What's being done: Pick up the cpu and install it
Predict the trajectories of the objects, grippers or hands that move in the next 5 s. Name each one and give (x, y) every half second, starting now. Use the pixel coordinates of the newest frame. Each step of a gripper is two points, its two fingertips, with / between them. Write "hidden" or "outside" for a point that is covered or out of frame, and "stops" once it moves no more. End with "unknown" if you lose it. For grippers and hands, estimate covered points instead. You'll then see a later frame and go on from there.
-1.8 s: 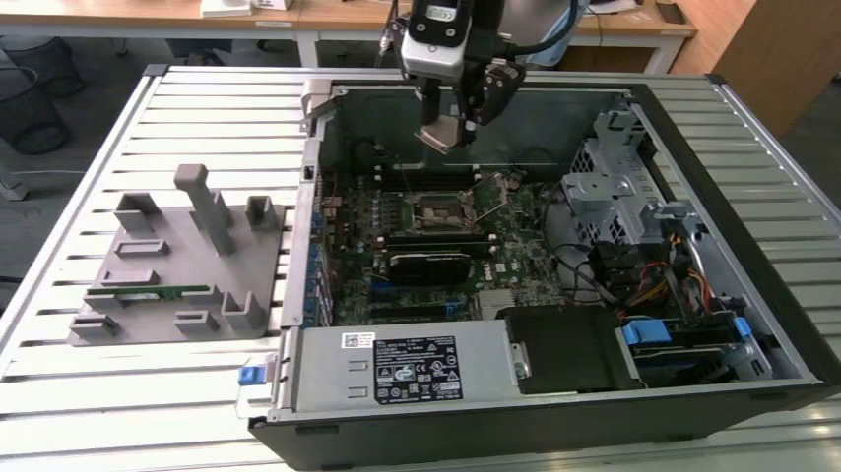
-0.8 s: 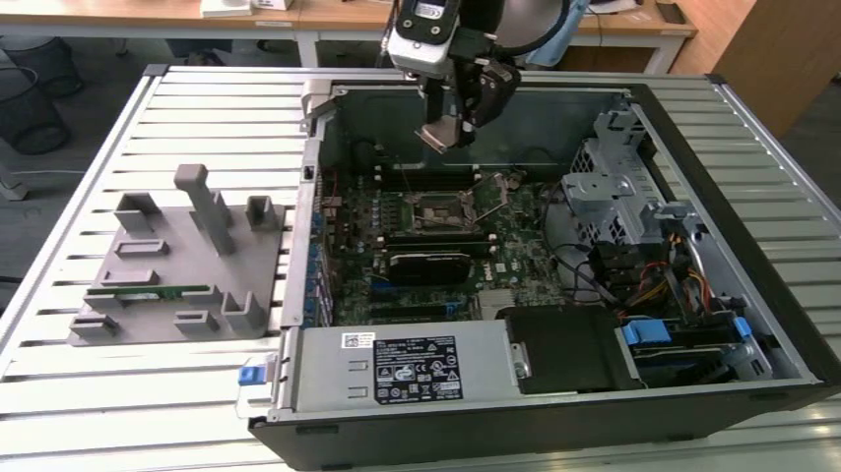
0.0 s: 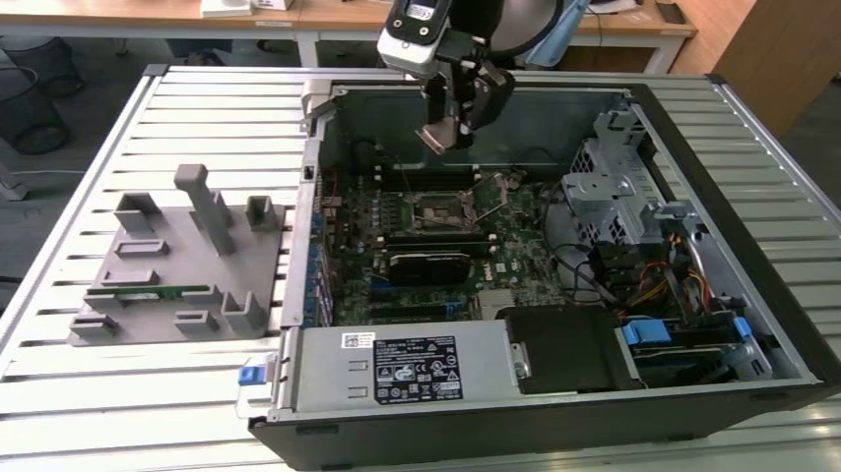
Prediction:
gripper: (459, 153)/(437, 130) (458, 154)/(437, 131) (457, 155)/(438, 131) (457, 156)/(439, 131) (455, 157)/(440, 132) (454, 158)/(441, 133) (453, 160)/(442, 135) (451, 163)/(442, 138) stops

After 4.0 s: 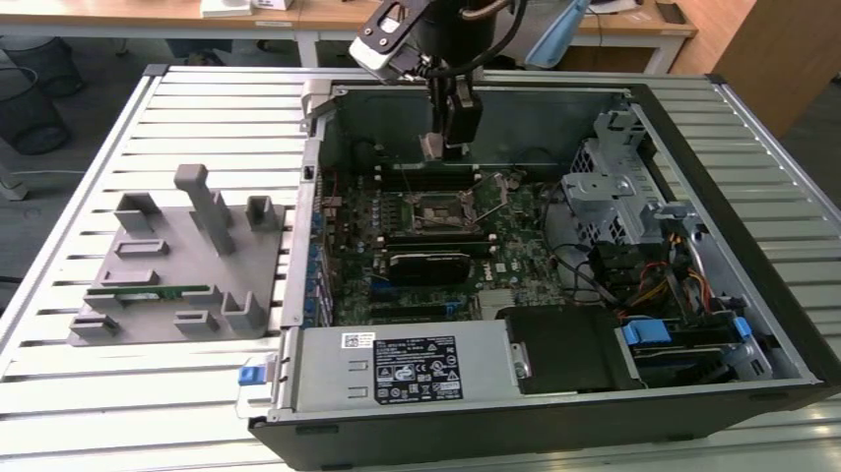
square silver CPU: (442, 144) (441, 147) (441, 150) (440, 152) (440, 155) (440, 159) (440, 163) (440, 166) (440, 169) stops
gripper: (449, 165)/(442, 140) (448, 166)/(441, 142) (447, 168)/(440, 144) (446, 172)/(440, 147) (446, 175)/(440, 151) (445, 179)/(439, 155) (445, 182)/(439, 158) (445, 184)/(439, 160) (446, 187)/(440, 163) (446, 190)/(441, 167) (446, 194)/(440, 170)

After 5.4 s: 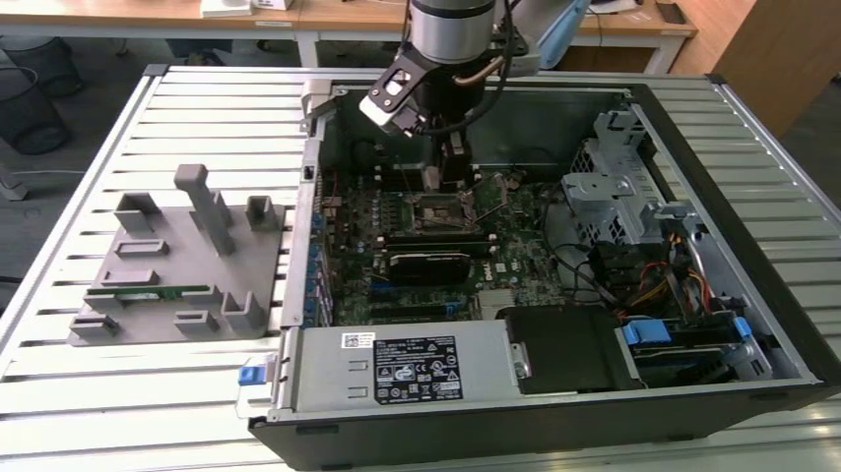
square silver CPU: (440, 177) (440, 180) (440, 183) (440, 185) (441, 188) (442, 191) (442, 194) (442, 197) (442, 199) stops
gripper: (446, 196)/(440, 172) (445, 199)/(440, 175) (445, 201)/(440, 178) (447, 204)/(442, 181) (447, 207)/(442, 183) (447, 208)/(441, 185) (446, 211)/(441, 188) (446, 214)/(441, 191) (445, 217)/(441, 194) stops

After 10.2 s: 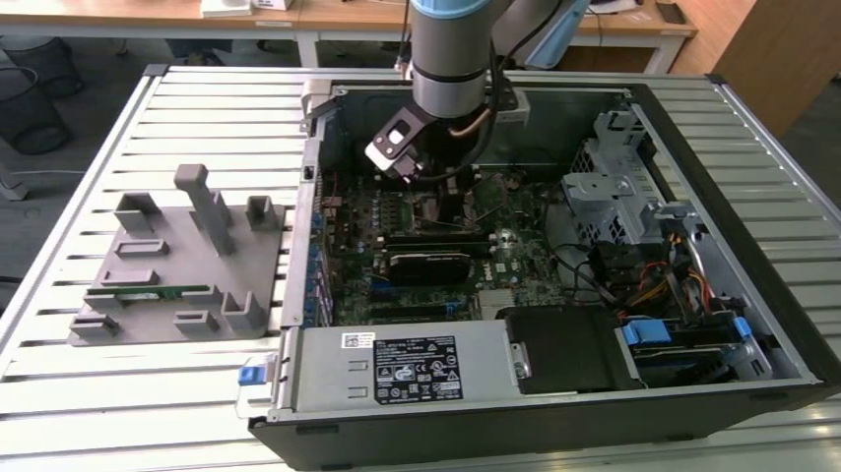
gripper: (444, 226)/(439, 199) (444, 222)/(440, 196) (443, 214)/(440, 199) (441, 208)/(440, 201) (441, 202)/(441, 201) (441, 200)/(441, 199) (441, 198)/(441, 198) (441, 196)/(441, 196) (441, 194)/(441, 193) (441, 190)/(441, 190) (441, 186)/(441, 185)

